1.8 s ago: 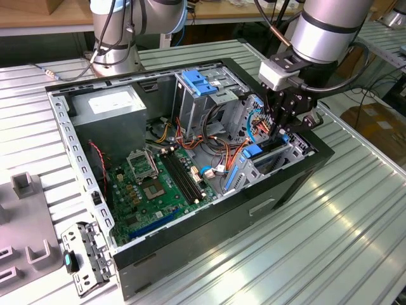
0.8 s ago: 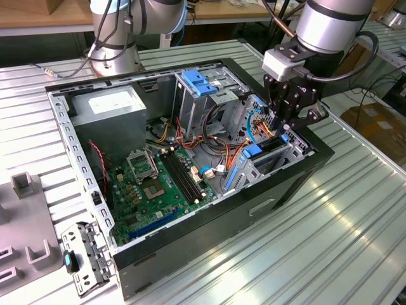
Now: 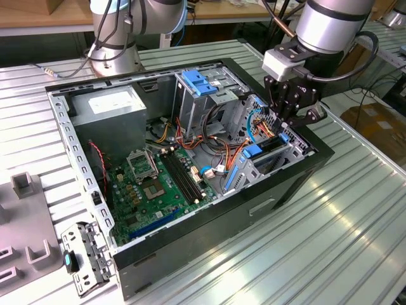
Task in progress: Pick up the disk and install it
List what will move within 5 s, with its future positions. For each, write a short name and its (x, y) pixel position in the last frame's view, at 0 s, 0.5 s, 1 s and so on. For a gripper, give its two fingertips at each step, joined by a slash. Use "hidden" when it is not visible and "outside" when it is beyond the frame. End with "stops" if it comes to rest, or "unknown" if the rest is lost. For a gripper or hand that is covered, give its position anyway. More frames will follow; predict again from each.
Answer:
gripper: (278, 130)/(278, 130) (278, 130)/(278, 130) (277, 130)/(277, 130) (272, 132)/(272, 132) (268, 133)/(268, 134) (273, 124)/(273, 124) (270, 120)/(270, 120) (271, 117)/(271, 118) (270, 111)/(270, 111) (265, 105)/(265, 106) (266, 105)/(266, 105)

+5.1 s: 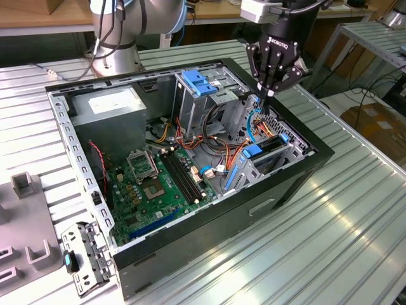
gripper: (265, 104)/(265, 104) (262, 104)/(270, 109) (262, 106)/(270, 111) (262, 106)/(269, 110) (261, 103)/(268, 108) (264, 107)/(272, 110) (264, 109)/(271, 113) (267, 111)/(269, 112) (264, 113)/(267, 114) (261, 115)/(263, 116) (257, 114)/(259, 115)

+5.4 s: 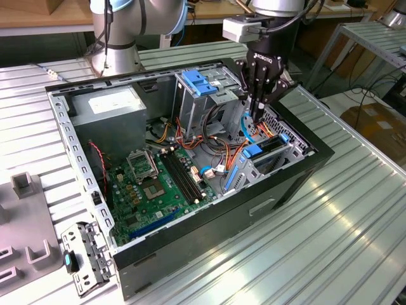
gripper: (256, 115)/(258, 117) (257, 117)/(259, 118) (252, 115)/(254, 116) (255, 118)/(257, 120) (259, 123)/(261, 124) (264, 128)/(266, 130) (268, 130)/(270, 132) (267, 131)/(269, 133) stops

